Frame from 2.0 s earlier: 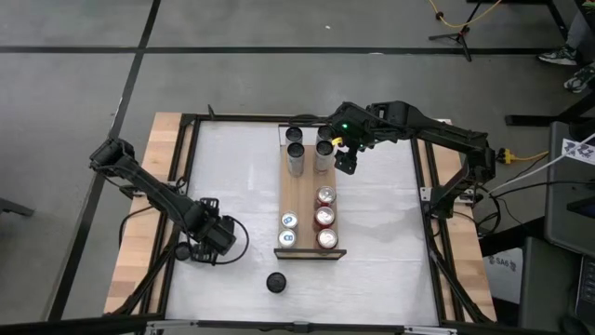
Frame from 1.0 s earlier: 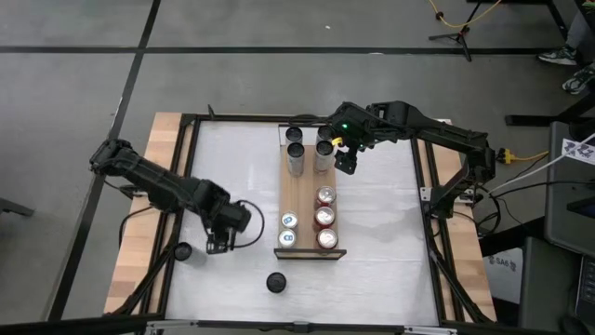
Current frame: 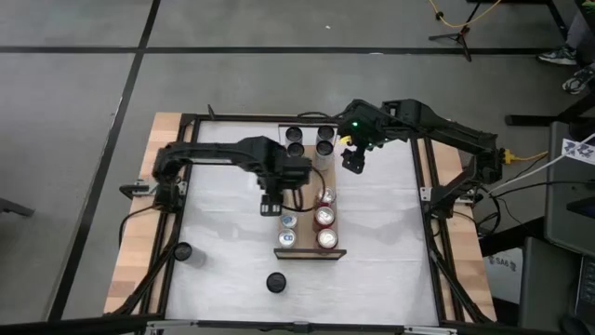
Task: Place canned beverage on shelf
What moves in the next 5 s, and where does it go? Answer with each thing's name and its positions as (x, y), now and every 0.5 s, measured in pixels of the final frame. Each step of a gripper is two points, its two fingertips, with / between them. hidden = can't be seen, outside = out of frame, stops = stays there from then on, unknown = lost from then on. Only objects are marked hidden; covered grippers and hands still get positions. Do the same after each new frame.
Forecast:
robot's left gripper: (276, 185)/(276, 199) (286, 189)/(285, 202) (291, 190)/(292, 203) (293, 191)/(293, 204) (292, 192)/(293, 206) (293, 192)/(293, 206) (293, 192)/(293, 206) (293, 192)/(293, 206) (293, 189)/(293, 207) (291, 191)/(293, 210) (287, 189)/(289, 208)

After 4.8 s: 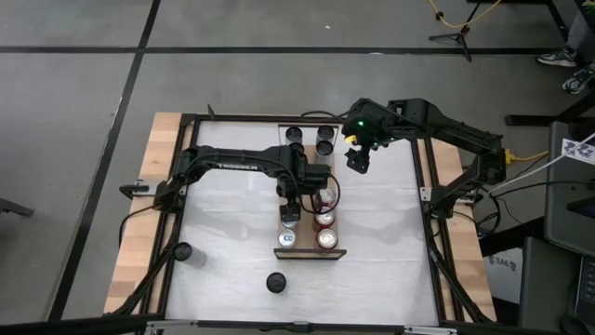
robot's left gripper: (289, 192)/(291, 210) (280, 187)/(282, 206) (280, 175)/(281, 194) (282, 164)/(285, 183) (294, 163)/(297, 181) (288, 157)/(292, 176) (293, 166)/(297, 185) (293, 171)/(296, 191) (290, 170)/(294, 190) (260, 181)/(262, 202) (219, 212)/(222, 234)

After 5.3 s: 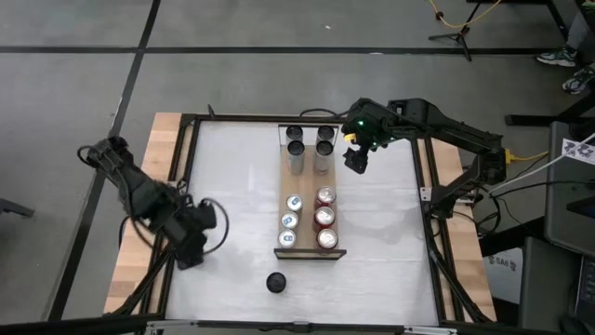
gray can with black lid: (190, 255) hidden hidden hidden hidden hidden hidden hidden hidden hidden (293, 175)
robot's left gripper: (198, 230)/(202, 252) (178, 243)/(181, 265) (176, 244)/(182, 264) (182, 242)/(188, 262) (184, 244)/(190, 263) (185, 245)/(191, 262) (196, 241)/(200, 256) (224, 211)/(226, 227) (257, 177)/(255, 193) (284, 166)/(280, 181) (287, 169)/(283, 183)

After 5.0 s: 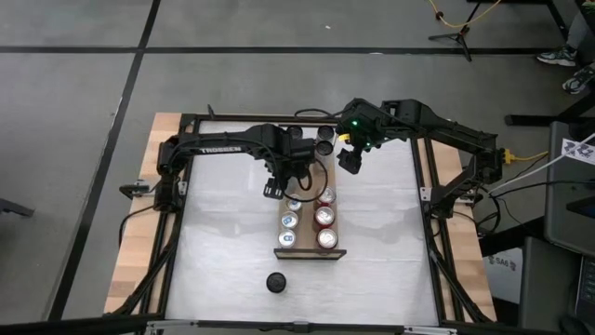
robot's left gripper: (287, 169)/(283, 183) (292, 168)/(289, 183) (292, 167)/(288, 183) (293, 166)/(289, 183) (296, 165)/(293, 181) (293, 166)/(290, 182) (294, 167)/(290, 183) (295, 165)/(291, 184) (293, 160)/(290, 180) (285, 151)/(283, 173) (253, 158)/(252, 181)
robot's right gripper: (338, 156)/(346, 139) (338, 156)/(346, 139) (338, 156)/(346, 139) (338, 156)/(346, 139) (338, 156)/(346, 139) (338, 156)/(346, 139) (338, 156)/(346, 139) (338, 156)/(346, 139) (338, 156)/(346, 139) (337, 160)/(345, 144) (320, 195)/(326, 177)

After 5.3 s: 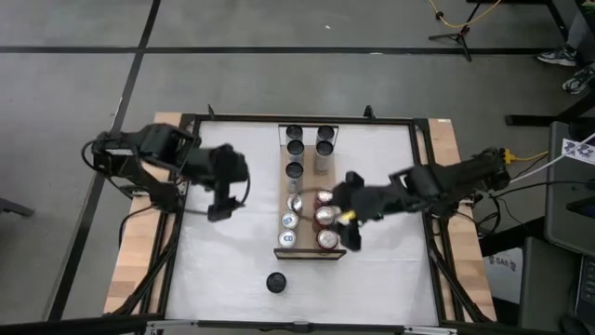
robot's left gripper: (244, 182)/(244, 205) (240, 229)/(246, 250) (243, 265)/(251, 283) (227, 280)/(235, 297) (232, 294)/(240, 308) (245, 287)/(256, 299) (255, 283)/(266, 293) (256, 281)/(268, 291) (256, 280)/(268, 290) (254, 277)/(267, 288) (255, 269)/(267, 280)
robot's right gripper: (322, 225)/(325, 203) (338, 274)/(337, 248) (338, 310)/(335, 284) (326, 323)/(324, 297) outside/(310, 310) (299, 322)/(302, 298) (290, 306)/(295, 283) (286, 298)/(292, 276) (285, 301)/(290, 279) (283, 311)/(287, 288) (282, 322)/(283, 298)

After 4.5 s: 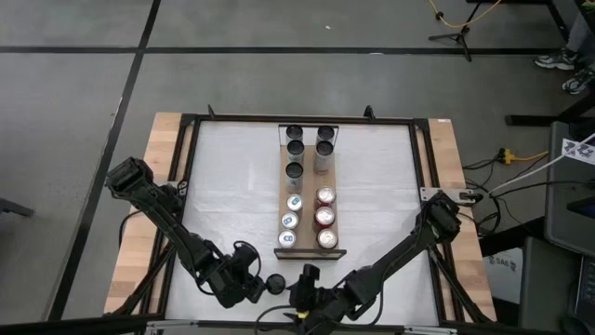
gray can with black lid: (276, 285) (276, 285) (276, 286) (276, 286) (276, 286) (277, 286) (282, 287) (292, 289) stops
robot's left gripper: (254, 277)/(267, 288) (255, 269)/(267, 280) (248, 279)/(260, 291) (254, 274)/(267, 284) (256, 270)/(269, 280) (251, 275)/(264, 286) (259, 276)/(271, 285) (271, 281)/(283, 289) stops
robot's right gripper: (283, 311)/(287, 288) (282, 322)/(283, 298) (287, 315)/(288, 292) (286, 309)/(288, 286) (286, 312)/(287, 289) (294, 309)/(295, 286) (301, 305)/(302, 282) (302, 306)/(303, 282) (302, 310)/(301, 284) (294, 306)/(293, 280) (294, 305)/(293, 280)

